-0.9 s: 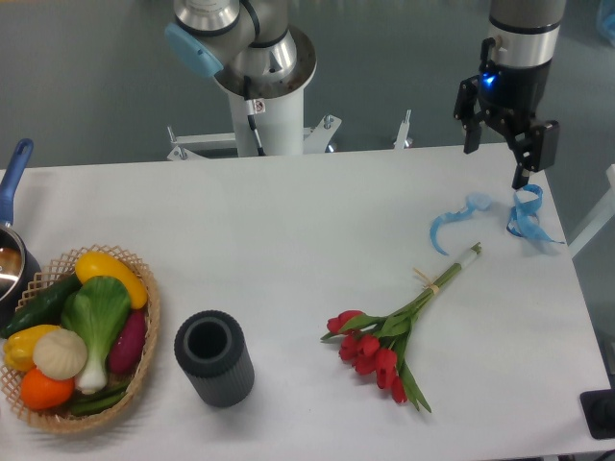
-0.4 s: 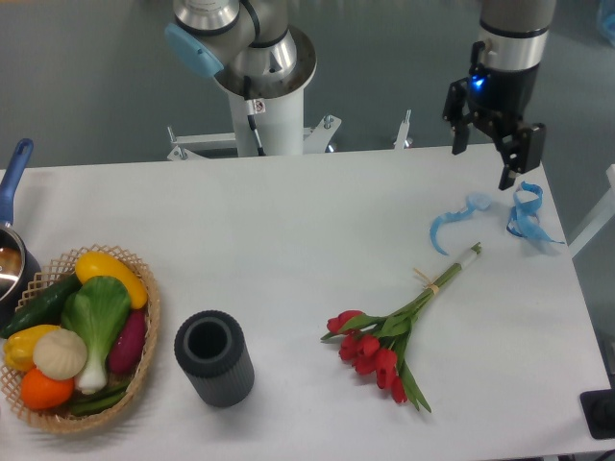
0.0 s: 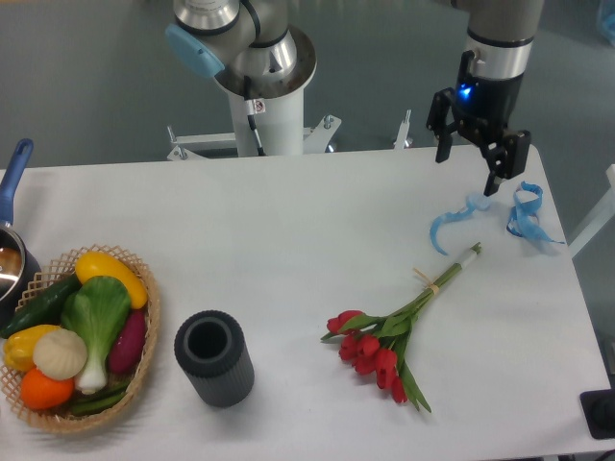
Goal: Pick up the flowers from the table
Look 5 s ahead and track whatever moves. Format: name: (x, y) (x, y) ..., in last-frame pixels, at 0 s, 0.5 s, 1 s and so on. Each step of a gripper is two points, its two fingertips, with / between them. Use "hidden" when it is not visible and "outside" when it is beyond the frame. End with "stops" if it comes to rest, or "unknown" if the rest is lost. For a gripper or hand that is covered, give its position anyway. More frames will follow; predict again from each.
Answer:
red tulip bouquet: (394, 332) (394, 332) (394, 332) (394, 332) (394, 332) (394, 332) (394, 332) (397, 333) (404, 326) (389, 318) (364, 289)
gripper: (489, 191)/(445, 161) (459, 226)/(413, 195) (441, 290)/(395, 260) (430, 314)/(387, 282) (432, 337)/(391, 304) (422, 342)/(383, 308) (413, 341)/(384, 315) (406, 337)/(389, 322) (421, 328)/(409, 319) (412, 320)/(395, 312) (379, 295)/(359, 286)

